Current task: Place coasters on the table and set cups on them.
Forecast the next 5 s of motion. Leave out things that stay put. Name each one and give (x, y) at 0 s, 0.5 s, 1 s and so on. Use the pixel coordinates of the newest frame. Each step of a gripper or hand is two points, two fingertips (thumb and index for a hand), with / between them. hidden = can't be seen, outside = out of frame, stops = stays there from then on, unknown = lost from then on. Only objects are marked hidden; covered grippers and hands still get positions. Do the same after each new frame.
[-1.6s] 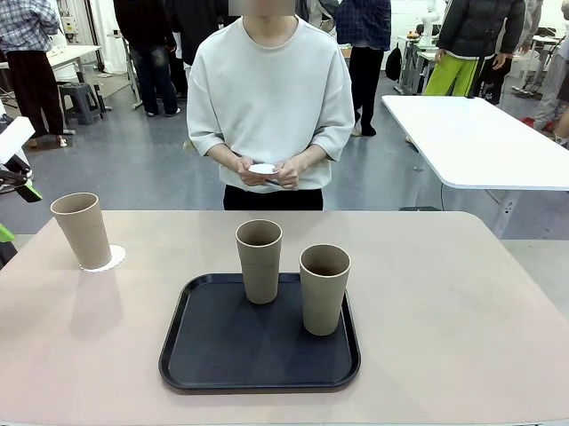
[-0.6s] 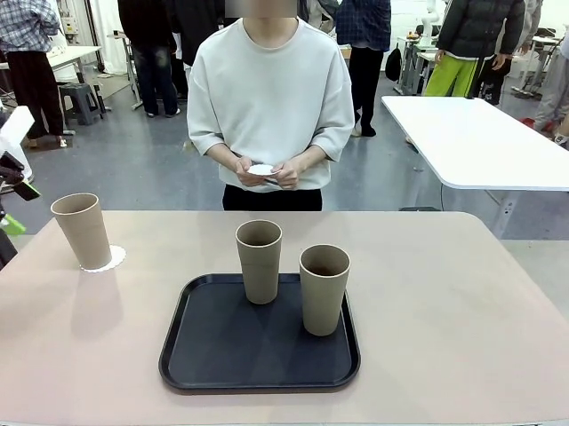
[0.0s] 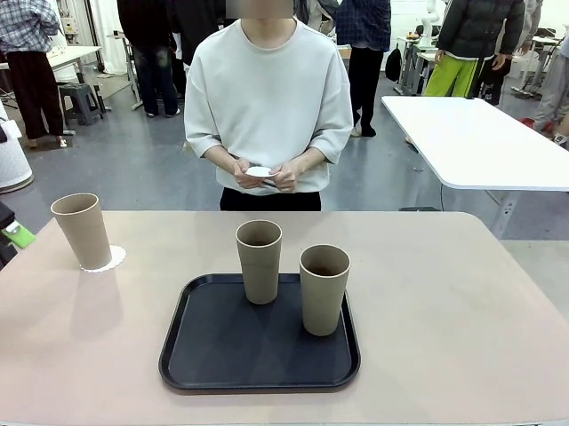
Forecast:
white scalloped coaster: (267, 182) (268, 183) (269, 183) (268, 186) (266, 192) (264, 199) (264, 221) (265, 242) stops
white scalloped coaster: (260, 171) (261, 172) (262, 173) (260, 172) (256, 170) (252, 168) (252, 169) (252, 170) (251, 182) (244, 184) (245, 183)
hand on the left: (244, 172)/(260, 179) (246, 173)/(262, 180) (246, 174)/(262, 181) (245, 173)/(260, 180) (243, 169)/(255, 177) (241, 166)/(251, 175) (241, 168)/(251, 176) (241, 170)/(251, 178) (241, 182)/(246, 189) (234, 184)/(237, 191) (235, 183)/(239, 190)
hand on the right: (270, 172)/(267, 181) (271, 173)/(268, 182) (272, 174)/(269, 182) (272, 178)/(269, 186) (273, 188)/(270, 195) (273, 199)/(270, 205) (272, 204)/(273, 211) (270, 209)/(276, 217) (258, 187)/(259, 193) (251, 189)/(252, 194) (252, 188)/(254, 194)
robot's left gripper: (29, 244)/(14, 241) (32, 245)/(20, 249) outside outside outside outside outside outside outside outside outside

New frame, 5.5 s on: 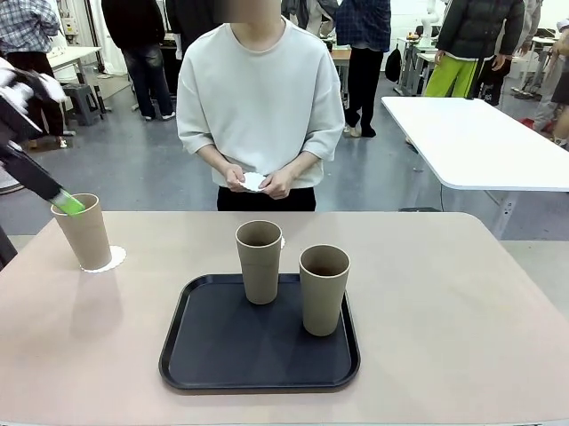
white scalloped coaster: (252, 182) (260, 179) (264, 178) (266, 178) (265, 179) (263, 179) stops
hand on the left: (244, 181)/(247, 188) (251, 180)/(254, 187) (255, 179)/(258, 186) (256, 178)/(260, 185) (256, 179)/(259, 186) (253, 179)/(257, 186) stops
hand on the right: (260, 186)/(261, 192) (267, 184)/(270, 189) (272, 182)/(274, 188) (274, 182)/(276, 187) (273, 182)/(275, 187) (270, 183)/(272, 188) (268, 182)/(270, 187) stops
robot's left gripper: (81, 214)/(66, 198) (120, 252)/(105, 227) (116, 256)/(103, 231) (142, 256)/(135, 229) (199, 256)/(205, 225) (210, 239)/(221, 215) (211, 239)/(223, 215) (209, 245)/(222, 219) (212, 258)/(222, 227) (224, 268)/(228, 239) (232, 264)/(236, 239)

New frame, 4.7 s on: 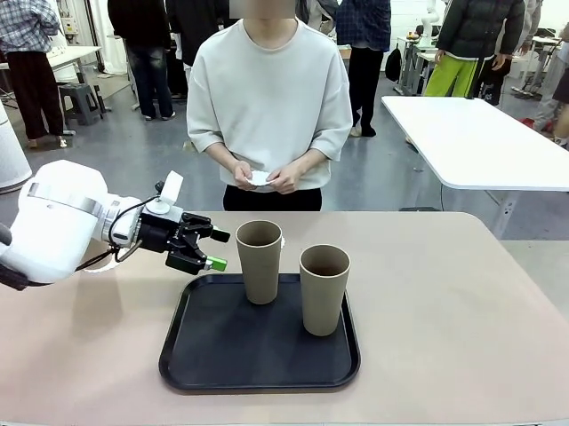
robot's left gripper: (226, 266)/(230, 238) (235, 269)/(240, 245) (232, 277)/(240, 252) (230, 281)/(239, 256) (231, 279)/(245, 249) (232, 279)/(246, 249) (240, 279)/(252, 250) (246, 280)/(258, 251) (254, 286)/(265, 257) (263, 286)/(273, 260) (266, 284)/(275, 261)

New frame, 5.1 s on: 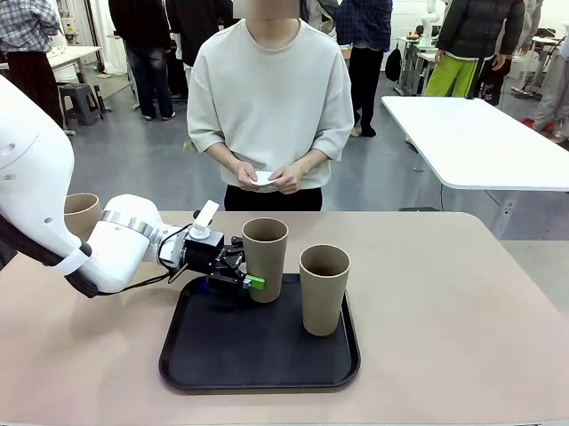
tall brown cup: (265, 259) (261, 213) (262, 192) (264, 179) (264, 176) (263, 176) (264, 183) (265, 190) (265, 194) (263, 199) (263, 207)
robot's left gripper: (269, 281)/(276, 264) (265, 244)/(274, 221) (266, 209)/(271, 191) (271, 198)/(273, 183) (270, 194)/(271, 179) (269, 195)/(271, 180) (264, 202)/(269, 186) (271, 210)/(275, 194) (269, 212)/(272, 196) (267, 218)/(270, 202) (267, 226)/(270, 209)

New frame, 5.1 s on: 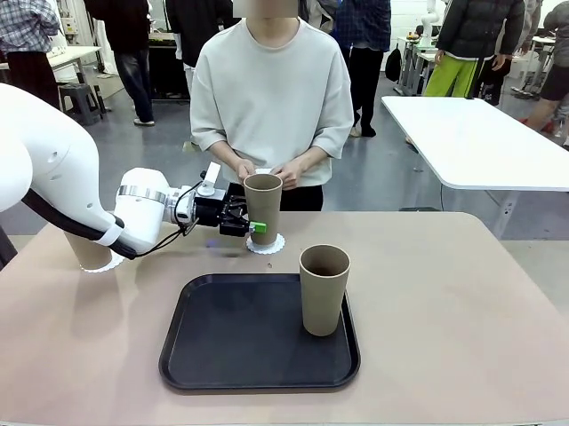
robot's left gripper: (267, 228)/(270, 211) (268, 233)/(272, 216) (267, 235)/(271, 216) (266, 237)/(269, 217) (263, 243)/(267, 223) (257, 242)/(261, 221) (239, 233)/(244, 211) (201, 216)/(210, 191) (142, 210)/(157, 178) (135, 214)/(147, 179) (134, 214)/(146, 180)

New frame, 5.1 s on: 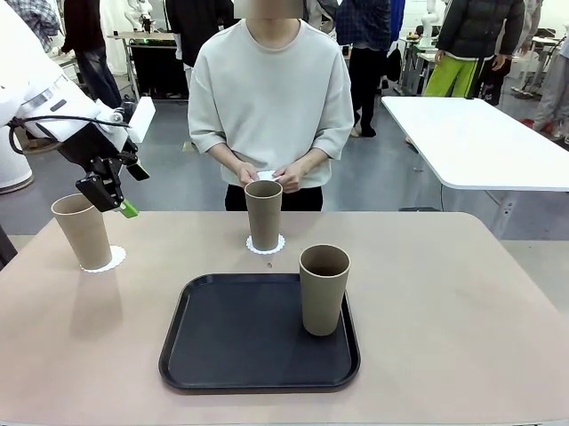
white scalloped coaster: (266, 178) (267, 178) (267, 179) (265, 179) (264, 179) (264, 178) (268, 179) (331, 186) (432, 248) (437, 259) (437, 259)
hand on the left: (258, 179)/(260, 186) (258, 179)/(260, 186) (258, 179)/(260, 186) (256, 179)/(258, 186) (254, 178)/(257, 186) (255, 178)/(258, 185) (260, 178)/(260, 185) (257, 180)/(252, 187) (252, 180)/(247, 187) stops
hand on the right: (273, 176)/(275, 182) (273, 178)/(276, 184) (274, 178)/(276, 184) (273, 178)/(275, 184) (271, 177)/(274, 183) (271, 177)/(274, 183) (275, 179)/(277, 185) (340, 188)/(344, 194) (438, 244)/(447, 238) (441, 257)/(455, 250) (331, 201)/(340, 208)
robot's left gripper: (134, 214)/(146, 180) (111, 229)/(105, 208) (113, 207)/(83, 210) (97, 186)/(80, 206) outside/(2, 176) outside outside outside stops

